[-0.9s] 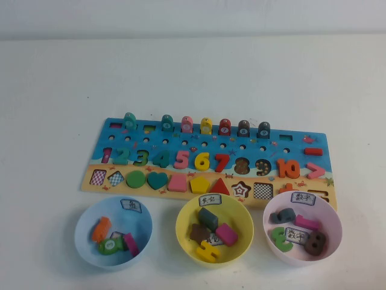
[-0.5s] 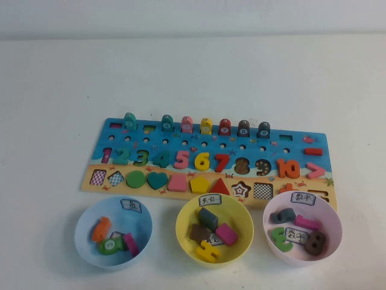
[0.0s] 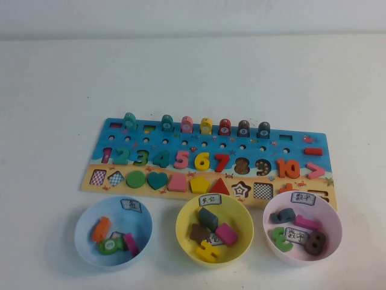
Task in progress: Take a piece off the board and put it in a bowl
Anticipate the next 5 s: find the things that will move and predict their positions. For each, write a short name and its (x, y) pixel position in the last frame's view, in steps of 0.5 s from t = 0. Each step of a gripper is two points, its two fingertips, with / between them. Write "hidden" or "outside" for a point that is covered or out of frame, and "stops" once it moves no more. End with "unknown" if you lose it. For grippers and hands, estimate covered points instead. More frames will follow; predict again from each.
teal number 2 piece: (122, 156) (122, 156) (122, 156) (122, 156) (122, 156) (122, 156) (122, 156) (122, 156) (122, 156) (136, 147) (149, 139)
black robot gripper: outside outside outside (81, 120)/(90, 124) (101, 133)/(123, 139) (112, 151)/(139, 156) (110, 157)/(134, 161) (110, 160)/(129, 164) (112, 161)/(127, 164) (128, 150)/(143, 155) (143, 139)/(158, 146)

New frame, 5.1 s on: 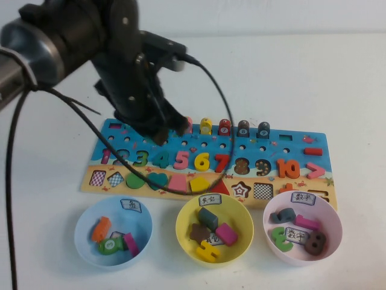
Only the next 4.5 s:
teal number 2 piece: (152, 137) (201, 174) (249, 210) (298, 247) stops
black robot gripper: (146, 137)/(161, 144) (193, 169)/(212, 179) (241, 202)/(262, 214) (288, 234)/(313, 249) (246, 209)/(267, 216) (200, 193)/(216, 192) (136, 196)/(147, 194) (88, 199)/(95, 204) outside outside

